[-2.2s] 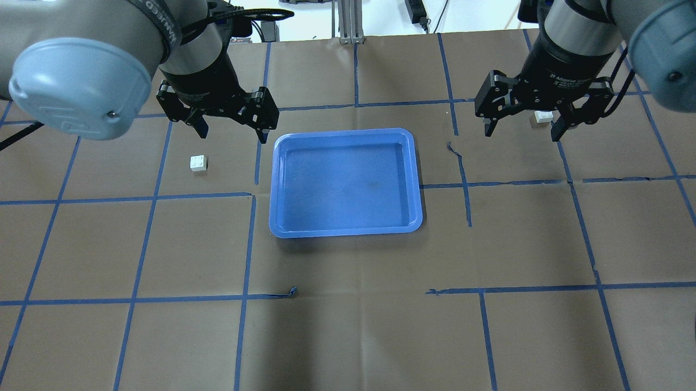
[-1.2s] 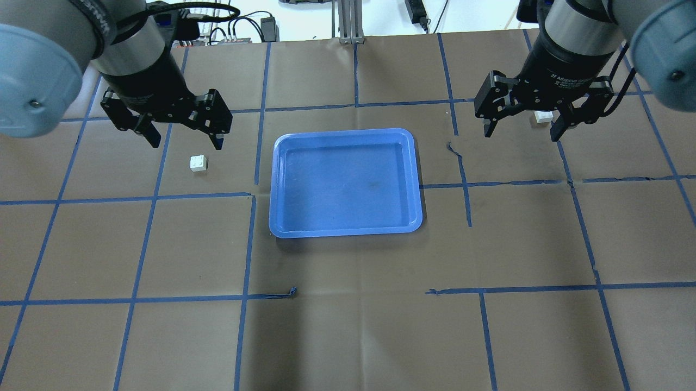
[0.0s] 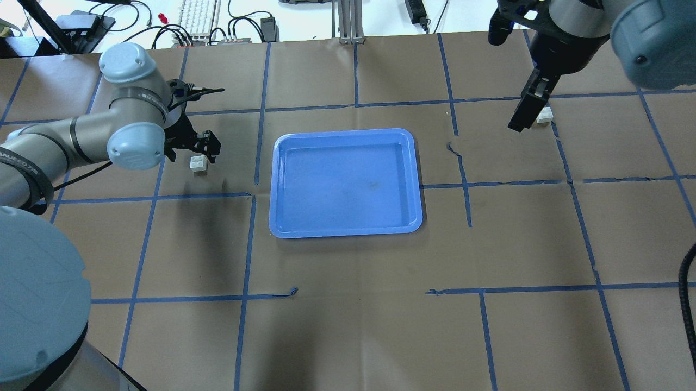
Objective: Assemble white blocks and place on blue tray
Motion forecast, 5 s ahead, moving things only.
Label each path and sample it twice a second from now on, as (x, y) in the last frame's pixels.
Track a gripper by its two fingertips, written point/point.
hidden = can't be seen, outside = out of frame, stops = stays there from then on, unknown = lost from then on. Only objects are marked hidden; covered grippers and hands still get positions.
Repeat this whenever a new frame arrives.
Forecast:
white block: (198, 163) (198, 163) (198, 163) (220, 159) (262, 157) (305, 177) (331, 192) (344, 196) stops
white block: (543, 114) (543, 114) (543, 114) (543, 114) (543, 114) (543, 114) (544, 115) (548, 113) (550, 104) (534, 104) (496, 116)
robot's left gripper: (175, 157)/(211, 158) (180, 165)/(215, 166) (191, 165)/(207, 165) (200, 157)/(213, 158) (260, 155)/(271, 163) (302, 173)/(306, 186) (333, 188)/(332, 202) (342, 188)/(342, 202) (342, 186)/(343, 206) (331, 163)/(333, 199) (282, 139)/(289, 179)
robot's right gripper: (516, 127)/(535, 88) (568, 97)/(563, 56) (607, 80)/(592, 43) (588, 94)/(577, 63) (562, 119)/(552, 90) (553, 129)/(542, 101) (548, 129)/(540, 108) (546, 121)/(542, 110) (551, 110)/(547, 98) (540, 108)/(536, 96) (495, 125)/(491, 112)

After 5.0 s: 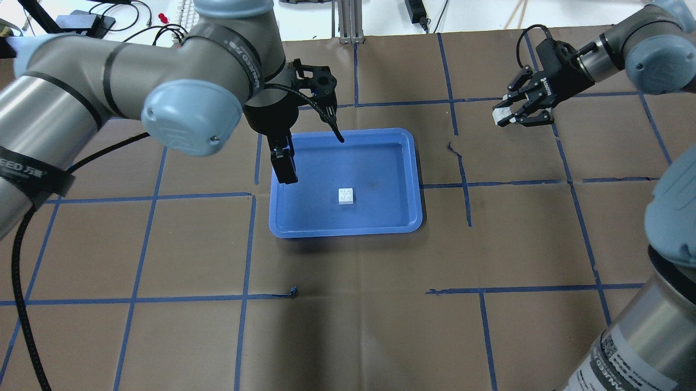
white block: (501, 115) (450, 129) (406, 150) (373, 172) (365, 184) (360, 195) stops
robot's left gripper: (287, 140)/(293, 180) (227, 121)/(258, 154) (168, 123)/(221, 133) (145, 135)/(205, 141) (122, 131)/(182, 132) (103, 119)/(166, 120) (104, 124)/(167, 125) (110, 139)/(172, 139) (132, 140)/(192, 143) (149, 130)/(206, 132) (163, 133)/(216, 133)
robot's right gripper: (500, 124)/(496, 111) (447, 137)/(445, 124) (395, 152)/(395, 139) (367, 181)/(368, 168) (358, 200)/(359, 186) (355, 203)/(356, 190) (355, 204)/(356, 191) (355, 204)/(356, 190) (355, 206)/(356, 188) (355, 205)/(356, 186) (362, 195)/(368, 161)

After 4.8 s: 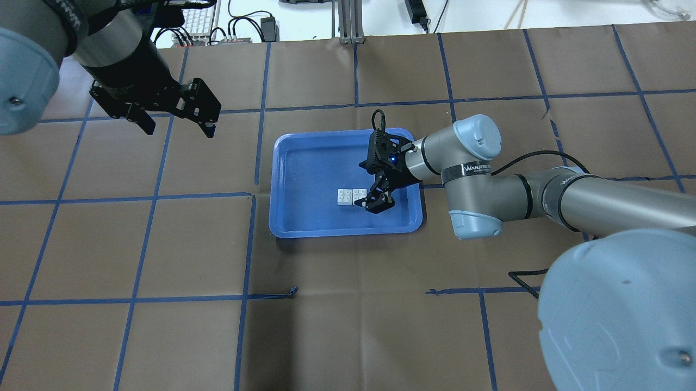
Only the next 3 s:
robot's left gripper: (156, 130)/(211, 132) (171, 131)/(223, 128) (171, 129)/(223, 124) (155, 135)/(211, 131) (148, 140)/(206, 135) (146, 139)/(205, 134) (148, 145)/(206, 142)
robot's right gripper: (358, 202)/(362, 170) (374, 187)/(382, 154) (408, 174)/(423, 144) (455, 153)/(481, 128) (495, 132)/(540, 118) (499, 120)/(558, 115) (491, 121)/(552, 119)

